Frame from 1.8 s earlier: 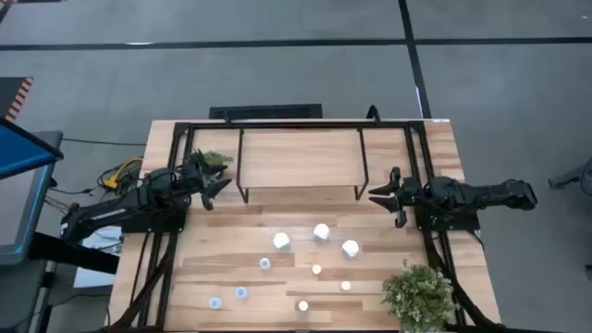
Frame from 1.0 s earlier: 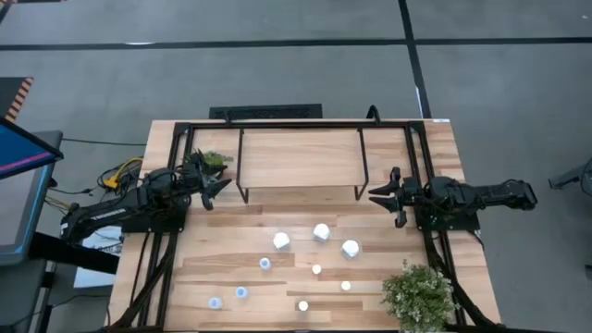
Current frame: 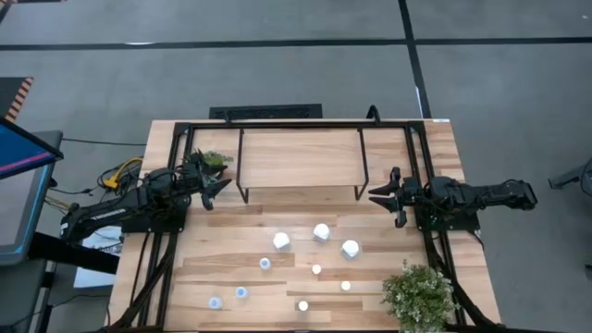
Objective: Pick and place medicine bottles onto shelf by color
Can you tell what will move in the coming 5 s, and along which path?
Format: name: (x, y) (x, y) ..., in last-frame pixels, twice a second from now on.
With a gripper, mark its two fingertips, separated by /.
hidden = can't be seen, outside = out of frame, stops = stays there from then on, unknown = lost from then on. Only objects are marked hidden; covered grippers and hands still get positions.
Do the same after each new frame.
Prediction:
robot's left gripper: (228, 168)/(232, 179) (228, 168)/(232, 179) (228, 168)/(232, 179) (228, 168)/(232, 179) (228, 167)/(231, 176) (224, 161)/(228, 168) (223, 160)/(228, 167) (223, 158)/(227, 167) (214, 161)/(214, 175) (238, 196)/(233, 211) (248, 244)/(242, 260)
robot's right gripper: (368, 198)/(368, 192) (368, 199)/(368, 192) (368, 199)/(368, 192) (368, 199)/(368, 192) (369, 196)/(369, 190) (377, 188)/(375, 183) (383, 184)/(379, 176) (384, 184)/(378, 175) (384, 184)/(378, 176) (383, 194)/(376, 187) (379, 199)/(373, 191)

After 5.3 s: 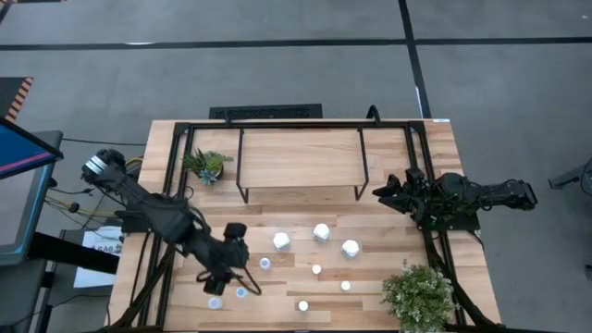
small blue medicine bottle: (241, 292) hidden hidden hidden hidden hidden (262, 238) hidden hidden hidden hidden
robot's left gripper: (248, 263)/(242, 279) (242, 281)/(236, 296) (243, 284)/(238, 299) (245, 284)/(240, 299) (244, 287)/(240, 299) (248, 287)/(248, 294) (262, 207)/(264, 213) (255, 146)/(258, 151) (251, 143)/(253, 148) (257, 142)/(259, 148) (259, 137)/(263, 150)

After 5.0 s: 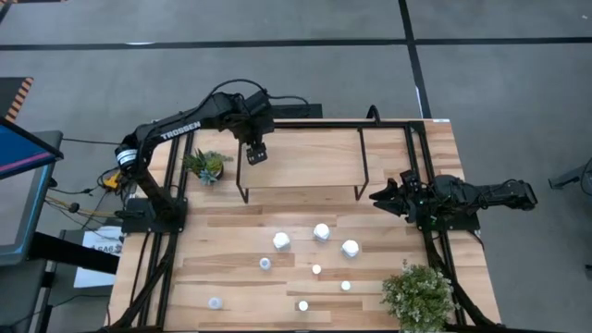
large white medicine bottle: (350, 249) (350, 249) (350, 249) (350, 249) (350, 249) (350, 249) hidden hidden hidden (351, 246) (347, 221)
robot's left gripper: (259, 137)/(263, 150) (283, 152)/(282, 167) (261, 202)/(257, 218) (248, 230)/(245, 248) (241, 251)/(240, 271) (239, 257)/(240, 277) (240, 263)/(242, 283) (242, 260)/(244, 280) stops
robot's right gripper: (373, 203)/(369, 196) (373, 203)/(369, 196) (384, 198)/(378, 191) (383, 214)/(380, 205) (375, 247)/(373, 240) (361, 259)/(361, 246) (353, 258)/(356, 241) (347, 254)/(350, 237) (349, 254)/(354, 238) (354, 252)/(357, 243) (352, 233)/(352, 223)

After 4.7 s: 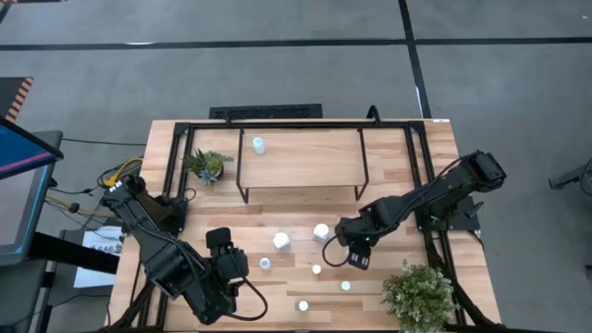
large white medicine bottle: (351, 246) (345, 203) (345, 177) (346, 151) (345, 141) stops
robot's left gripper: (243, 259)/(245, 279) (244, 257)/(246, 277) (246, 253)/(249, 273) (253, 240)/(258, 259) (258, 230)/(262, 249) (258, 230)/(263, 249) (259, 230)/(263, 249) (258, 232)/(262, 250) (244, 253)/(248, 271) (209, 292)/(214, 310) (205, 296)/(214, 311)
robot's right gripper: (355, 253)/(357, 244) (351, 206)/(352, 196) (351, 159)/(352, 149) (348, 145)/(349, 135) (347, 145)/(348, 135) (348, 148)/(348, 134) (345, 146)/(345, 131) (349, 149)/(350, 133) (379, 189)/(379, 173) (370, 224)/(371, 209) (366, 235)/(367, 221)

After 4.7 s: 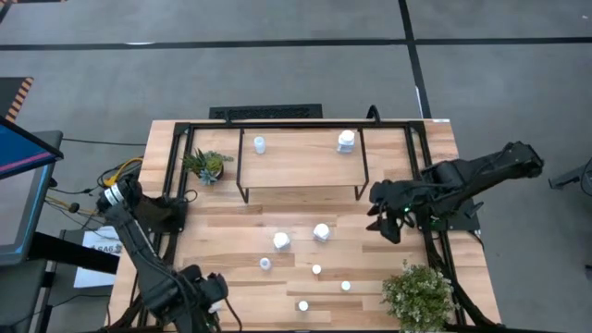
small blue medicine bottle: (216, 302) hidden hidden hidden hidden hidden hidden hidden hidden hidden (252, 162)
robot's left gripper: (208, 299)/(215, 316) (206, 295)/(215, 309) (209, 295)/(218, 308) (210, 297)/(216, 305) (235, 299)/(237, 306) (251, 227)/(253, 234) (256, 166)/(258, 172) (255, 156)/(257, 162) (250, 157)/(252, 162) (248, 158)/(251, 165) (255, 145)/(259, 157)

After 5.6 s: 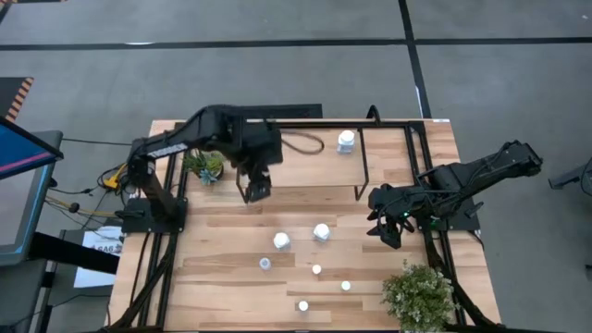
large white medicine bottle: (321, 232) (321, 232) (321, 232) hidden hidden hidden hidden hidden hidden hidden (339, 165)
robot's left gripper: (268, 176)/(270, 189) (260, 219)/(259, 235) (248, 247)/(244, 264) (228, 251)/(227, 267) (234, 260)/(234, 274) (228, 256)/(229, 270) (228, 256)/(229, 269) (228, 256)/(229, 269) (230, 253)/(231, 267) stops
robot's right gripper: (367, 235)/(368, 220) (366, 241)/(369, 227) (343, 259)/(348, 246) (329, 261)/(335, 247) (323, 236)/(332, 223) (320, 235)/(328, 222) (319, 237)/(327, 223) (321, 236)/(326, 226) (321, 238)/(326, 229) (329, 212)/(333, 202) (340, 173)/(345, 163)

